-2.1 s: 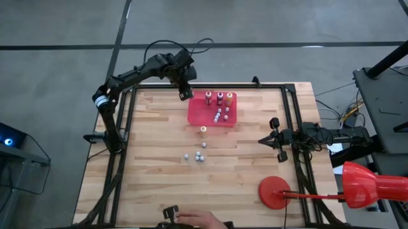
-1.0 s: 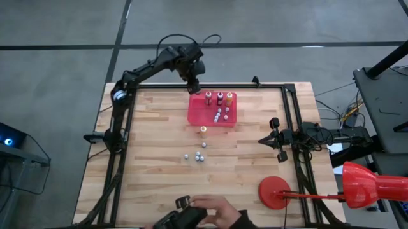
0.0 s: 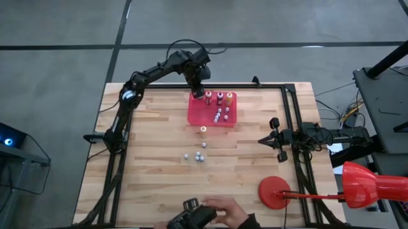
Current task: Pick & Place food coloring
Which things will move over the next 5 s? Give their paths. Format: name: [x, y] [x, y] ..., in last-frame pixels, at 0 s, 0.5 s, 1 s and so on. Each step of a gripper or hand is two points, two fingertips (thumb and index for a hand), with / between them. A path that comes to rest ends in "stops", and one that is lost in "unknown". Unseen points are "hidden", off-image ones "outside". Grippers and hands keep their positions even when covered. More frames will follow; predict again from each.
hand on the right: [211, 221]/[203, 204] [212, 223]/[205, 206] [213, 224]/[206, 207] [214, 225]/[207, 208] [214, 225]/[207, 208] [213, 225]/[206, 208] [212, 226]/[206, 210] [213, 228]/[206, 217] outside outside outside
hand on the left: [166, 227]/[164, 222] [168, 227]/[166, 222] [170, 228]/[168, 223] [172, 228]/[170, 223] [172, 228]/[171, 224] [172, 228]/[173, 222] [173, 228]/[181, 217] [175, 228]/[179, 222] outside outside outside
robot's left gripper: [200, 88]/[200, 91] [201, 92]/[202, 95] [201, 91]/[202, 94] [202, 92]/[203, 95] [202, 92]/[203, 96] [202, 90]/[204, 96] [201, 89]/[203, 95] [200, 90]/[202, 97] [204, 95]/[206, 101] [207, 102]/[208, 109] [200, 111]/[201, 119]

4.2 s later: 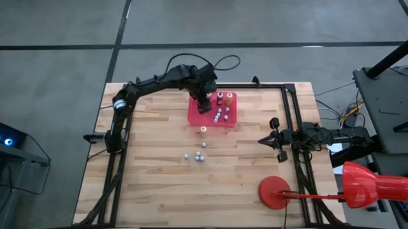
robot's left gripper: [205, 97]/[207, 104] [204, 106]/[205, 113] [197, 115]/[197, 123] [198, 119]/[199, 127] [202, 121]/[203, 129] [204, 119]/[204, 127] [206, 121]/[206, 128] [205, 123]/[205, 130] [206, 124]/[207, 132] stops

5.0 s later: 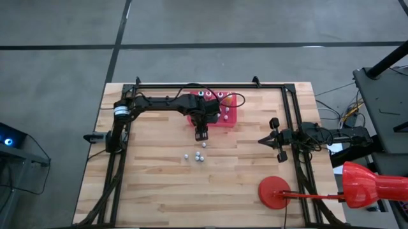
large yellow food coloring bottle: [202, 132] [200, 121] [198, 110] [196, 99] stops
hand on the right: outside outside outside [210, 228]/[202, 228] [210, 228]/[202, 225] [210, 228]/[202, 222] [209, 228]/[201, 219] [208, 228]/[200, 218] [207, 228]/[199, 217] stops
robot's left gripper: [206, 127]/[206, 130] [203, 117]/[203, 121] [199, 102]/[199, 105] [196, 93]/[197, 97] [196, 95]/[197, 98] [196, 96]/[197, 99] [196, 94]/[197, 97] stops

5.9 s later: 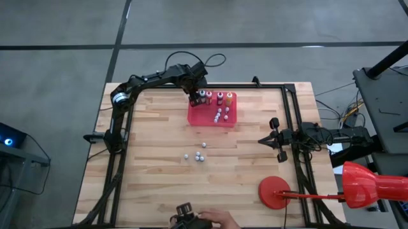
robot's left gripper: [195, 91]/[198, 97] [196, 89]/[198, 95] [201, 98]/[203, 105] [206, 113]/[207, 121] [206, 118]/[206, 126] [202, 121]/[203, 129] [197, 120]/[197, 128] [195, 118]/[196, 126] [191, 117]/[192, 125] [192, 119]/[194, 127] [196, 129]/[196, 136]

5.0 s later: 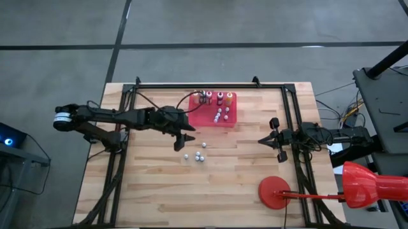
robot's left gripper: [196, 129]/[196, 136] [201, 131]/[201, 138] [206, 135]/[205, 143] [206, 138]/[206, 145] [208, 139]/[207, 146] [208, 140]/[207, 147] [208, 141]/[207, 148] [207, 141]/[207, 148] [207, 141]/[207, 148] stops

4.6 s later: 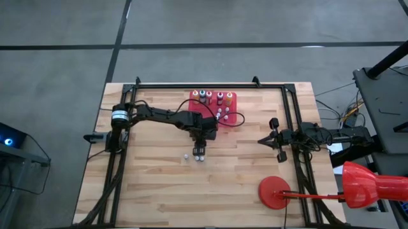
robot's left gripper: [207, 143]/[207, 145] [207, 142]/[207, 143] [211, 129]/[211, 131] [208, 115]/[208, 117] [206, 108]/[207, 109] [211, 107]/[211, 108] [215, 103]/[215, 104] [212, 102]/[212, 103] [216, 110]/[216, 111] stops

